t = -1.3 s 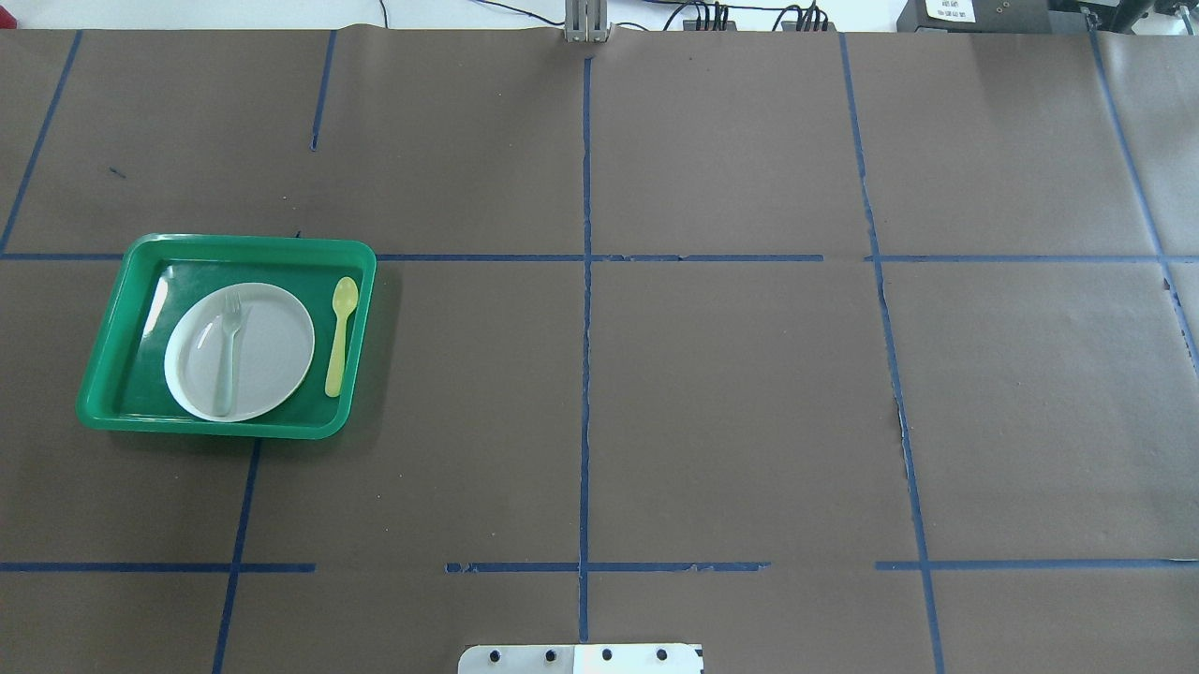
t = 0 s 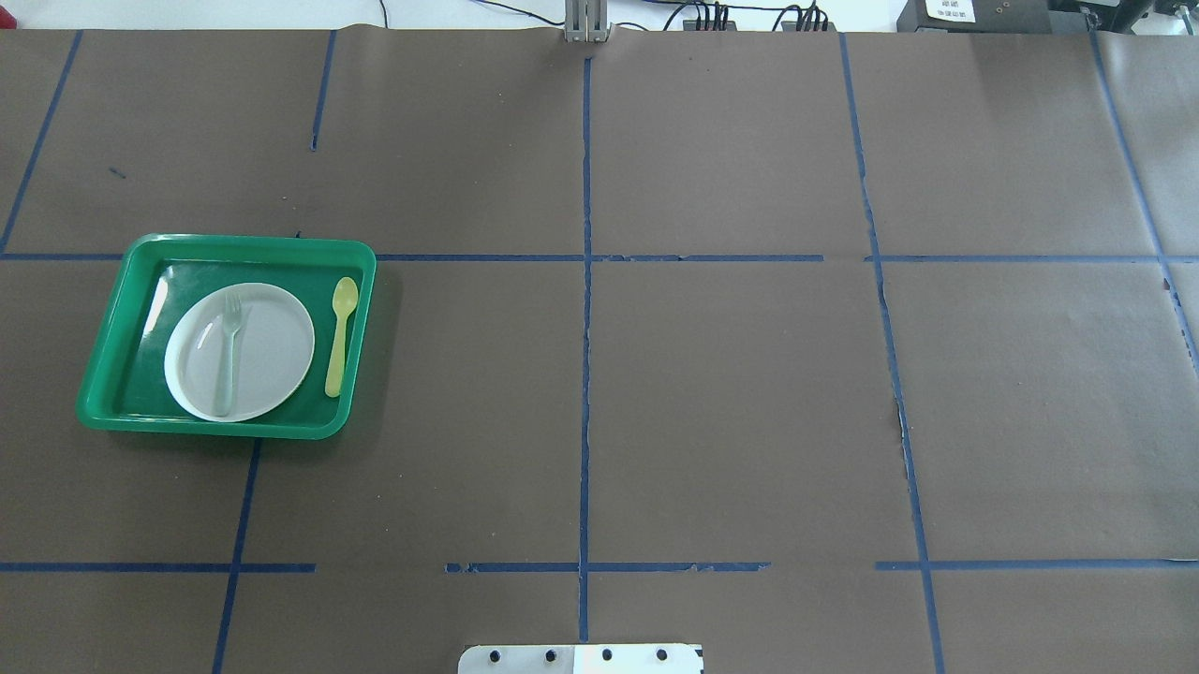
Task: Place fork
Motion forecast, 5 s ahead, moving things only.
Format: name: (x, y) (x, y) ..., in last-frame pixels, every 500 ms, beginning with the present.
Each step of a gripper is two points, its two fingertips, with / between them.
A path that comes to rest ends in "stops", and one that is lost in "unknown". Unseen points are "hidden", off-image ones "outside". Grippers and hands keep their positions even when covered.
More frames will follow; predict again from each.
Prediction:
pale green plastic fork: (229, 354) (229, 354) (229, 354) (229, 354) (229, 354) (229, 353) (229, 350) (229, 348) (196, 343) (159, 333) (150, 332)
robot's left gripper: outside outside/(62, 264) (102, 286)/(175, 289) (172, 312)/(242, 315) (192, 337)/(257, 339) (206, 344)/(253, 345) (216, 345)/(247, 346) (228, 341)/(239, 341) (202, 334)/(213, 335) (156, 327)/(166, 329) (141, 323)/(151, 325)

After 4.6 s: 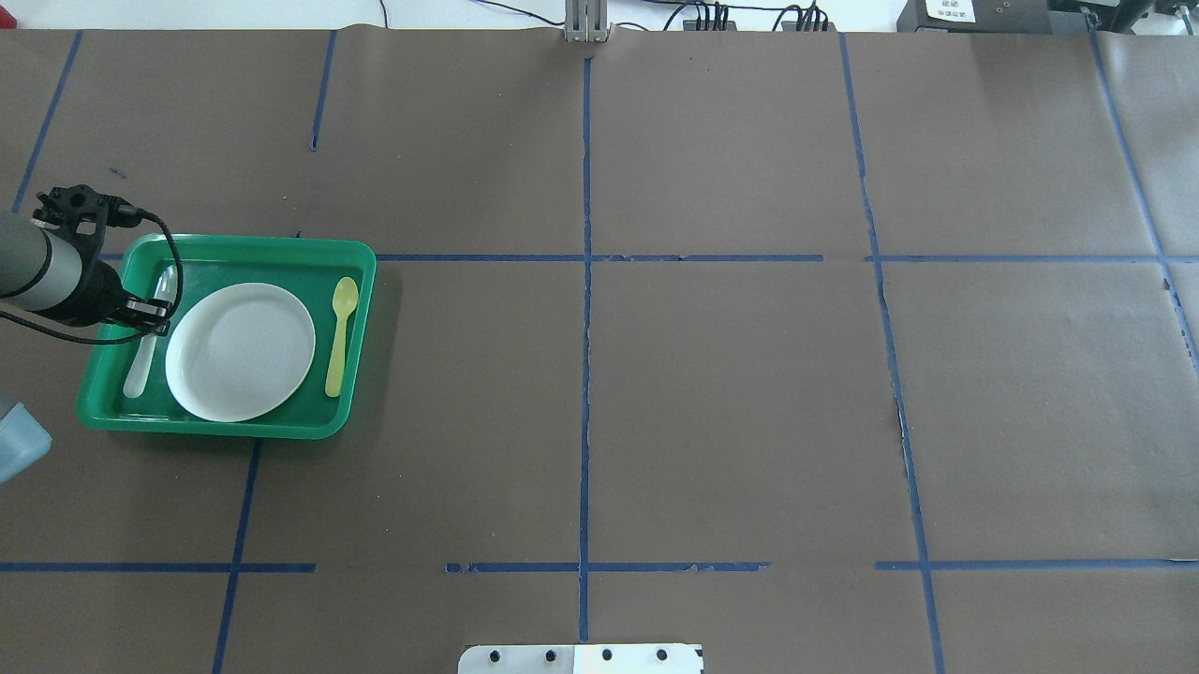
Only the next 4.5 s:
robot's left gripper: (152, 326)/(162, 328) (138, 322)/(149, 324) (126, 320)/(148, 323) (55, 248)/(127, 263) outside outside outside outside outside outside

